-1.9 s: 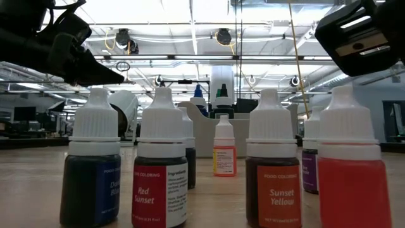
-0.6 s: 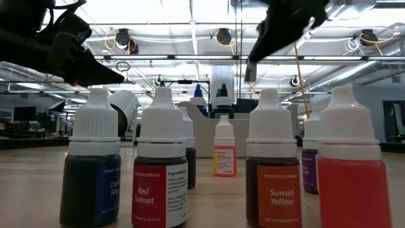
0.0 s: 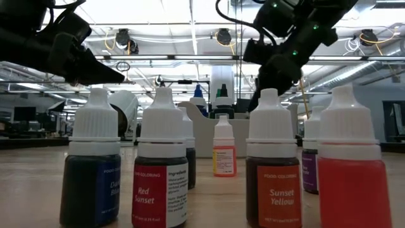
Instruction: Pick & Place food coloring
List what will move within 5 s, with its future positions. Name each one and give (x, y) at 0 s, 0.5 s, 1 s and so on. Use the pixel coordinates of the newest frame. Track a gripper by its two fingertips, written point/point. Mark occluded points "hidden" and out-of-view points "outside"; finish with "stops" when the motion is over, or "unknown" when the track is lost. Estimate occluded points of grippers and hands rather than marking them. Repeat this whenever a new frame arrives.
robot's left gripper: (126, 78)/(126, 78) (127, 76)/(127, 75) (128, 76)/(128, 76) (128, 76)/(128, 76) (126, 82)/(126, 81) (123, 92)/(123, 92) (128, 59)/(128, 59) (52, 59)/outside (17, 120)/outside outside outside
robot's right gripper: (247, 121)/(247, 121) (242, 133)/(242, 132) (242, 133)/(242, 133) (242, 127)/(241, 127) (277, 46)/(277, 46) (301, 65)/(301, 65) (305, 83)/(305, 83) stops

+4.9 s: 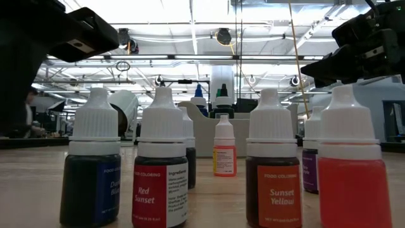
robot's left gripper: outside outside outside (266, 56)/(267, 55) (264, 109)/(265, 109) (260, 130)/(260, 131) (260, 133)/(260, 136) (273, 79)/(274, 79) outside outside (109, 23)/(109, 23)

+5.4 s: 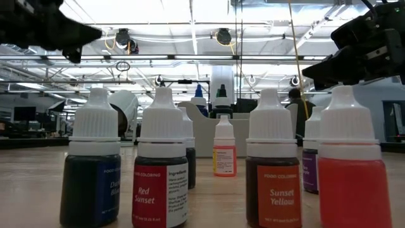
purple-label food coloring bottle: (316, 151) (316, 151) (316, 151) (316, 151) (316, 151) (316, 151) (313, 135) (309, 115) (305, 94) (265, 79) hidden
robot's left gripper: (103, 33)/(103, 33) (100, 66)/(99, 65) (105, 82)/(104, 81) (106, 79)/(105, 79) stops
robot's right gripper: (306, 81)/(306, 81) (307, 83)/(307, 83) (306, 67)/(303, 68) (326, 72)/(276, 74) (326, 125)/(279, 121) (331, 142)/(281, 137) (318, 162)/(272, 155) (313, 187)/(277, 178) (305, 151)/(289, 150) (247, 68)/(245, 68) (243, 116)/(243, 115)

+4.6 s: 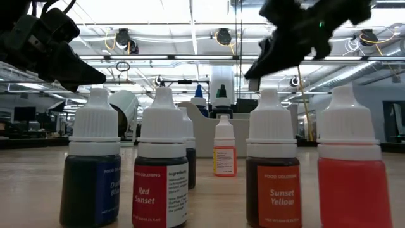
robot's right gripper: (247, 85)/(246, 85) (244, 122)/(243, 121) (243, 128)/(242, 127) (247, 134)/(247, 133) (249, 138)/(249, 137) (249, 138)/(248, 136) (254, 131)/(253, 130) (264, 92)/(263, 93) (269, 74)/(268, 75) (274, 71)/(274, 71) (275, 83)/(275, 83)

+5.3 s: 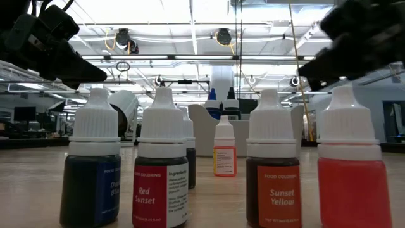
robot's left gripper: (108, 76)/(107, 74) (110, 76)/(109, 75) (110, 76)/(110, 75) (112, 73)/(112, 72) (110, 69)/(109, 67) (105, 55)/(104, 53) (141, 25)/(140, 24) (198, 59)/(196, 45) (223, 106)/(228, 92) (227, 138)/(233, 132) (228, 142)/(232, 139)
robot's right gripper: (297, 81)/(297, 81) (328, 82)/(328, 82) (323, 82)/(323, 82) (324, 83)/(324, 83) (316, 93)/(316, 93) (312, 96)/(312, 96) (312, 96)/(312, 96) (318, 78)/(318, 78) stops

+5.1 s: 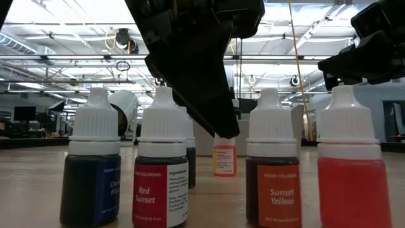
orange food coloring bottle with yellow label: (224, 148) (241, 122) (258, 96) (268, 81) hidden hidden hidden hidden hidden hidden hidden
robot's left gripper: (228, 142)/(231, 139) (232, 128)/(232, 126) (282, 35)/(285, 32) (283, 99)/(285, 98) (279, 123)/(281, 123) (279, 125)/(281, 125) (277, 107)/(284, 105) outside outside (129, 42)/(129, 42) (130, 43)/(130, 43)
robot's right gripper: (318, 76)/(318, 76) (318, 77)/(318, 77) (318, 76)/(318, 76) (321, 60)/(321, 60) (321, 58)/(321, 58) (321, 58)/(321, 58) (321, 58)/(321, 58) (322, 64)/(322, 64) (322, 64)/(322, 64) (323, 63)/(323, 63) outside

